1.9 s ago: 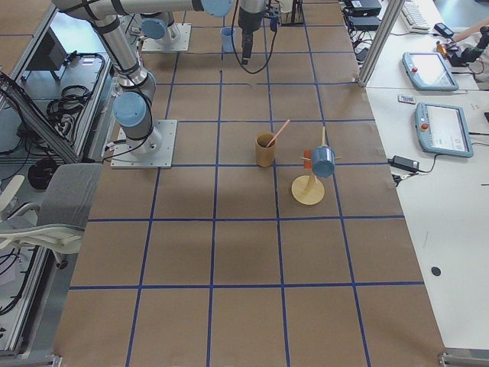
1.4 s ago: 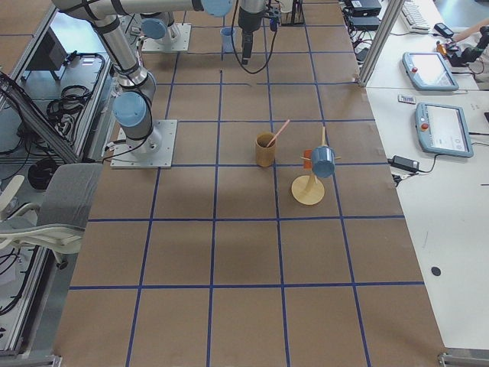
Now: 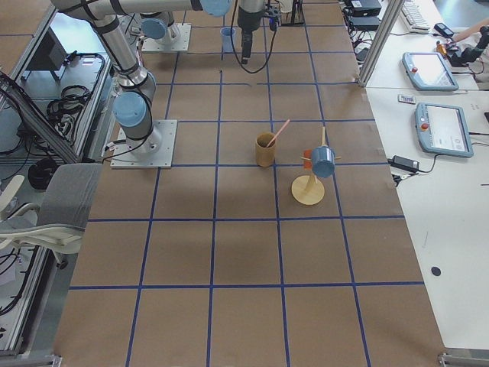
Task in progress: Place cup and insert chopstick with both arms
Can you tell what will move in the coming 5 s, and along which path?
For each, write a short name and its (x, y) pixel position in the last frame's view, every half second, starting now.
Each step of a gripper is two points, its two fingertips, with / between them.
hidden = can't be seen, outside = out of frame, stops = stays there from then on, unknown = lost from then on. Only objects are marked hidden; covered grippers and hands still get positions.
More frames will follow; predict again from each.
robot's left gripper: outside outside outside outside outside outside/(244, 2) (240, 16)/(240, 26) (240, 26)/(239, 37) (239, 28)/(238, 39) (236, 24)/(236, 34) (229, 26)/(231, 37)
robot's right gripper: (244, 48)/(244, 64) (244, 48)/(244, 64) (244, 48)/(244, 64) (244, 48)/(244, 63) (247, 52)/(247, 67) (261, 62)/(265, 76) (270, 83)/(275, 99) (275, 107)/(281, 124) (280, 111)/(285, 127) (282, 115)/(287, 130) (285, 122)/(287, 131)

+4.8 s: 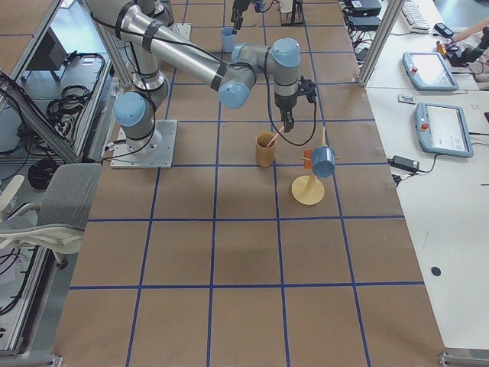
light blue cup: (228, 40) (228, 40) (228, 40) (231, 41) (245, 46) (255, 53) (260, 64) (265, 74) stops
pink chopstick: (274, 138) (274, 137) (274, 137) (274, 133) (274, 119) (275, 106) (278, 96) (281, 84) (282, 67) (284, 52) (285, 39)
robot's left gripper: (232, 23)/(233, 34) (227, 30)/(228, 40) (227, 37)/(228, 41) (230, 38)/(230, 38) (243, 36)/(244, 37) (258, 52)/(259, 52) (267, 72)/(267, 72) (268, 71)/(269, 73) (271, 60)/(277, 66) (269, 25)/(272, 34) outside/(251, 0)
robot's right gripper: (284, 120)/(288, 132) (286, 125)/(287, 130) (287, 125)/(287, 127) (288, 123)/(289, 124) (289, 107)/(290, 109) (291, 85)/(291, 87) (293, 75)/(294, 77) (297, 64)/(297, 66) (297, 46)/(297, 48) (296, 26)/(297, 27) (295, 19)/(295, 21)

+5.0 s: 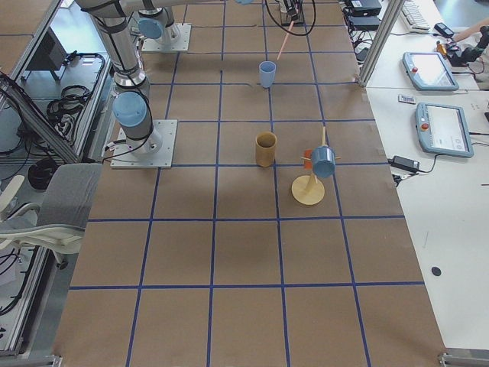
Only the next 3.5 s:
pink chopstick: (286, 39) (282, 44) (277, 49) (274, 54) (273, 60) (272, 66) (271, 71) (271, 71)
robot's right gripper: (295, 18)/(296, 20) (290, 23)/(290, 24) (287, 28)/(287, 30) (284, 35)/(285, 37) (286, 27)/(286, 39) (289, 22)/(288, 39) (273, 43)/(271, 58) (264, 49)/(262, 63)

